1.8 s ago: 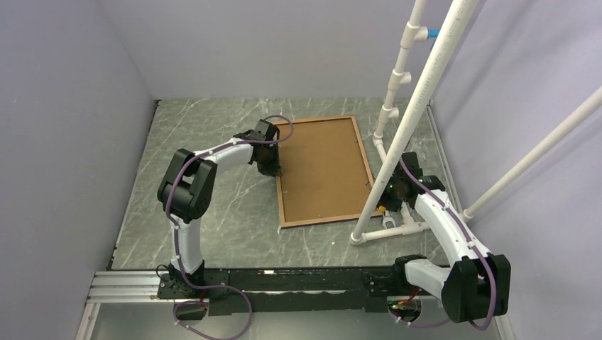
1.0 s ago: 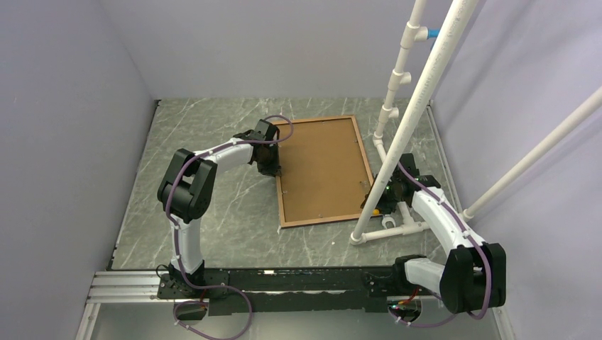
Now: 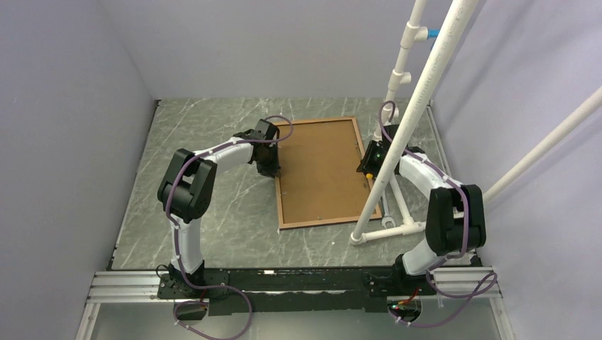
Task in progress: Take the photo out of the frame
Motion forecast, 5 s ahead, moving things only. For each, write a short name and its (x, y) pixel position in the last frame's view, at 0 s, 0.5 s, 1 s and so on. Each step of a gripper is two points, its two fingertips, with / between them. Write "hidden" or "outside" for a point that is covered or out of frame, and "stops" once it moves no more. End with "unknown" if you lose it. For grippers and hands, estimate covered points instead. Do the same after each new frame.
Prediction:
wooden picture frame: (322, 171) (321, 172) (321, 171) (321, 169) (321, 169) (321, 169) (320, 169) (314, 167) (307, 167) (302, 167) (302, 167)
orange and black screwdriver: (363, 162) (362, 162) (361, 161) (359, 158) (360, 152) (361, 146) (359, 152) stops
robot's left gripper: (278, 176)/(279, 176) (277, 177)/(278, 176) (277, 176)/(278, 175) (277, 175)/(278, 175) (277, 175)/(279, 175) (277, 175)/(279, 175) (277, 174)/(278, 174) (270, 169)/(271, 169) (245, 161)/(261, 164) (224, 154)/(246, 148) (262, 204)/(277, 187)
robot's right gripper: (359, 170)/(366, 173) (358, 170)/(364, 173) (356, 170)/(363, 173) (355, 168)/(361, 169) (349, 162)/(355, 162) (358, 151)/(365, 152) (353, 160)/(360, 161) stops

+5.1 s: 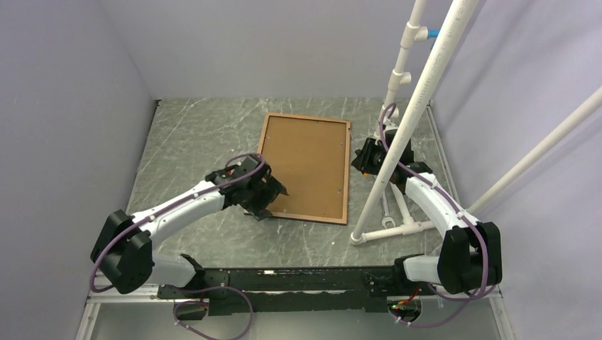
wooden picture frame: (302, 167) (302, 167) (302, 167) (306, 168) (306, 171) (294, 177) (291, 184) (298, 177) (309, 177) stops
orange and black screwdriver: (358, 155) (358, 155) (358, 155) (358, 155) (358, 155) (358, 155) (357, 157) (359, 169) (370, 188) (373, 196) (373, 199)
robot's left gripper: (272, 212)/(286, 194) (292, 222)/(302, 209) (297, 223)/(304, 214) (300, 220)/(303, 215) (269, 215)/(272, 212) (244, 208)/(248, 206) (226, 206)/(230, 206) (238, 185)/(241, 186) (246, 182)/(252, 183) (238, 177)/(250, 177) (242, 182)/(252, 181)
robot's right gripper: (354, 163)/(361, 164) (354, 163)/(361, 165) (354, 163)/(361, 165) (354, 163)/(361, 165) (354, 163)/(360, 165) (355, 164)/(361, 165) (352, 166)/(359, 167) (354, 175)/(361, 176) (366, 195)/(373, 198) (368, 198)/(375, 201) (368, 204)/(376, 206)

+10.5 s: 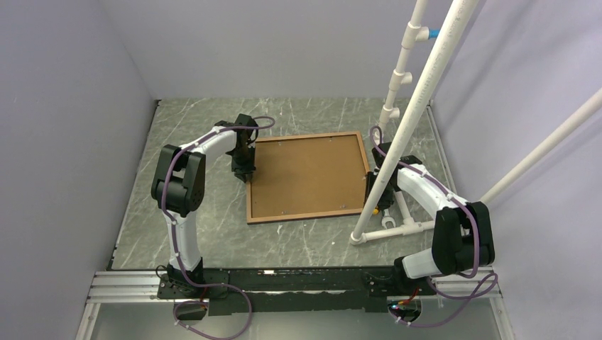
orange and black screwdriver: (372, 196) (372, 197) (370, 198) (366, 201) (364, 196) (374, 180) (376, 183) (375, 182) stops
robot's left gripper: (247, 182)/(250, 181) (247, 182)/(250, 181) (247, 182)/(250, 181) (247, 182)/(250, 181) (247, 182)/(250, 181) (241, 179)/(250, 178) (226, 168)/(242, 166) (248, 215)/(260, 207) (279, 227)/(292, 211) (291, 226)/(301, 212) (295, 223)/(304, 211)
robot's right gripper: (366, 208)/(374, 210) (366, 210)/(374, 212) (365, 211)/(373, 213) (362, 210)/(369, 212) (356, 209)/(363, 210) (378, 176)/(385, 179) (370, 181)/(377, 183) stops

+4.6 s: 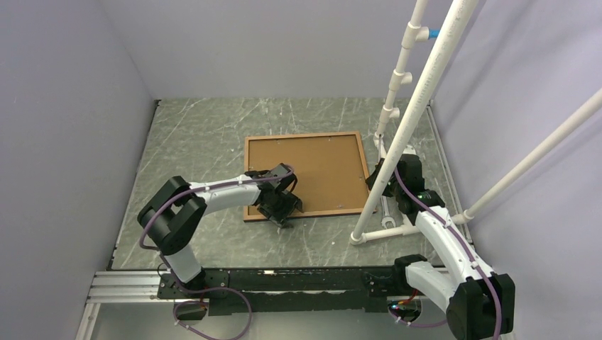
wooden picture frame: (307, 176) (307, 175) (306, 174) (297, 171) (290, 172) (293, 173) (294, 172) stops
orange and black screwdriver: (374, 178) (374, 178) (374, 178) (374, 178) (374, 178) (372, 182) (367, 187) (363, 191) stops
robot's left gripper: (292, 226)/(301, 213) (296, 223)/(305, 211) (294, 219)/(300, 210) (266, 207)/(271, 201) (239, 193)/(247, 192) (240, 176)/(246, 177) (260, 161)/(260, 161) (227, 172)/(240, 166) (239, 193)/(249, 185) (249, 181)/(250, 181) (252, 178)/(253, 177)
robot's right gripper: (368, 180)/(375, 182) (367, 181)/(374, 183) (367, 181)/(374, 183) (367, 181)/(374, 183) (367, 182)/(374, 183) (367, 182)/(374, 184) (362, 196)/(369, 197) (353, 203)/(360, 203) (354, 202)/(362, 203) (358, 201)/(366, 202) (357, 211)/(365, 211)

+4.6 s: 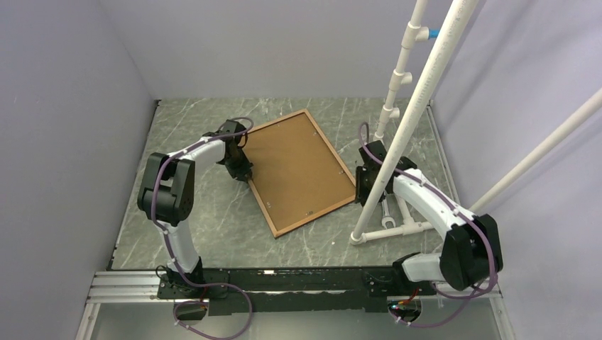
orange and black screwdriver: (362, 186) (359, 189) (357, 190) (355, 191) (353, 193) (353, 186) (350, 179) (329, 174) (308, 168) (300, 168) (297, 168)
robot's left gripper: (250, 180)/(251, 179) (252, 178)/(253, 177) (253, 177)/(254, 176) (253, 177)/(254, 176) (253, 175)/(254, 174) (253, 171)/(254, 170) (249, 171)/(256, 167) (284, 154)/(293, 147) (293, 154)/(297, 145) (295, 150)/(295, 150) (290, 149)/(290, 149)
robot's right gripper: (357, 201)/(365, 202) (357, 210)/(365, 210) (357, 210)/(364, 209) (354, 209)/(362, 208) (353, 209)/(360, 208) (350, 206)/(357, 204) (349, 186)/(356, 185) (322, 173)/(327, 172) (301, 179)/(305, 177) (294, 183)/(308, 179) (292, 177)/(306, 177)

